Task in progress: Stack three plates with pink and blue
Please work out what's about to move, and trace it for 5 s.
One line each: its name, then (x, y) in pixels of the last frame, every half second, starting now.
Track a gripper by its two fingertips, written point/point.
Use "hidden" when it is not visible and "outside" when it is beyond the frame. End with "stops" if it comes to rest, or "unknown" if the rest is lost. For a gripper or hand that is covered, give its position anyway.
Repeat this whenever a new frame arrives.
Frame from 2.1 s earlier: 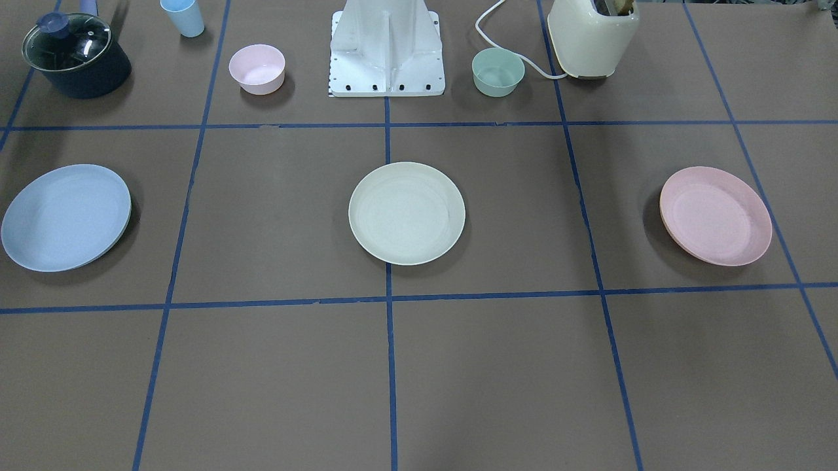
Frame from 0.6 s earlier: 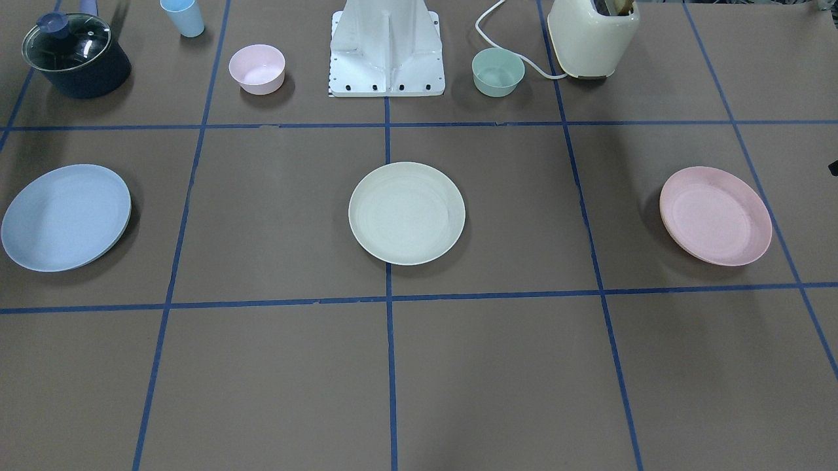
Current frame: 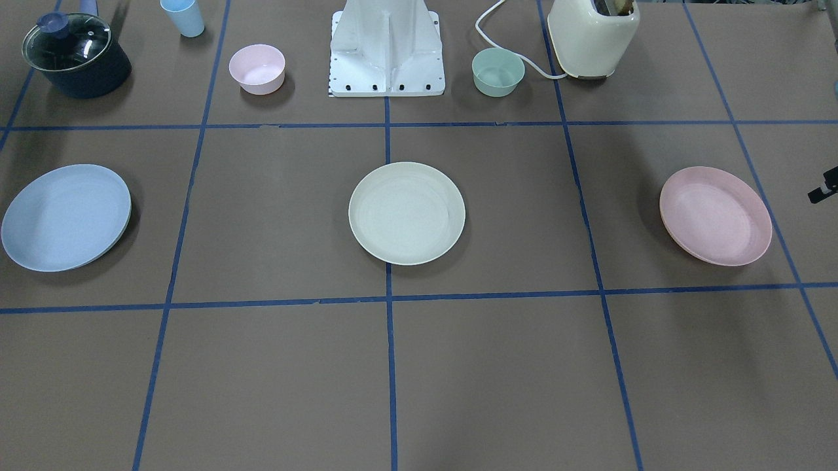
pink plate: (716, 216) (716, 216) (716, 216) (716, 216) (716, 215) (715, 212) (712, 205) (705, 202) (695, 202) (686, 202) (629, 204)
robot's left gripper: outside/(810, 201) (797, 218)/(762, 214) (778, 220)/(742, 217) (771, 221)/(746, 219) (758, 221)/(753, 221) (757, 215)/(754, 215) (762, 205)/(760, 205) (753, 204)/(752, 203) (740, 196)/(738, 196) (734, 196)/(732, 196) (732, 197)/(730, 197)
robot's right gripper: outside outside outside outside outside outside outside (0, 224)/outside (9, 240)/outside (18, 239)/outside (9, 241)/(2, 243)

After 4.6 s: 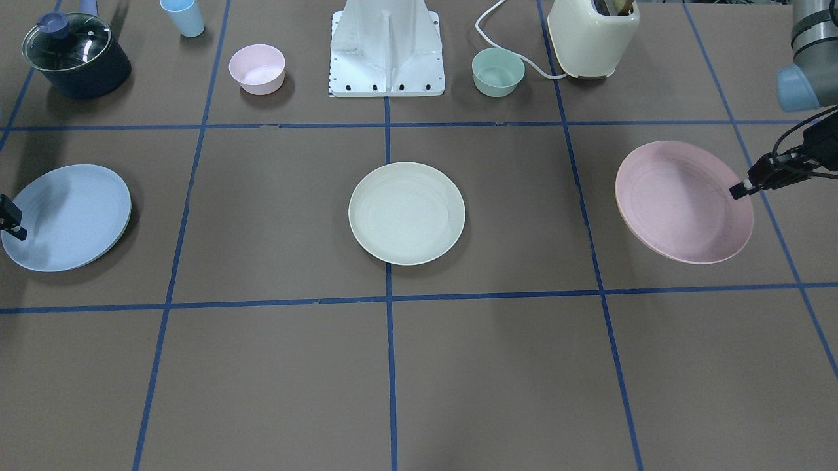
pink plate: (685, 201) (622, 205) (560, 208) (497, 211) (450, 207) (405, 204) stops
blue plate: (65, 217) (72, 216) (79, 215) (86, 215) (90, 215) (96, 215) (138, 215) (210, 213) (333, 205) (366, 198) (397, 192)
robot's left gripper: (734, 196)/(732, 196) (731, 197)/(729, 197) (656, 201)/(654, 201) (532, 199)/(530, 199) (462, 194)/(460, 194) (455, 192)/(453, 192) (480, 181)/(458, 182) (548, 192)/(514, 189) (629, 214)/(593, 212) (656, 217)/(619, 216) (658, 217)/(622, 216)
robot's right gripper: (18, 239)/outside (8, 241)/(3, 242) (17, 231)/(14, 232) (19, 225)/(17, 226) (22, 226)/(20, 226) (27, 225)/(25, 226) (40, 225)/(38, 226) (144, 224)/(142, 224) (269, 212)/(267, 212) (330, 201)/(328, 201) (340, 196)/(337, 197)

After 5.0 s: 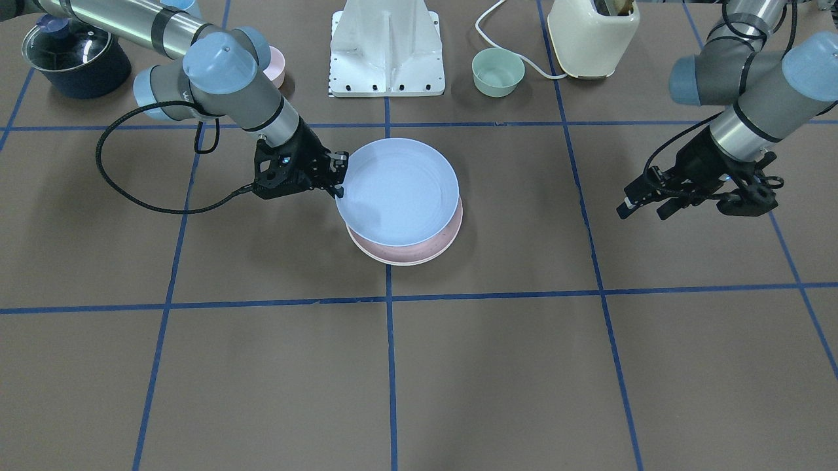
blue plate: (397, 191) (399, 199) (401, 208) stops
robot's left gripper: (658, 218)/(621, 216) (677, 216)/(639, 213) (728, 218)/(688, 214) outside/(809, 208) outside outside outside outside stops
robot's right gripper: (340, 196)/(337, 197) (351, 200)/(322, 205) (286, 224)/(238, 227) (136, 232)/(77, 241) (3, 221)/outside outside outside outside outside outside outside

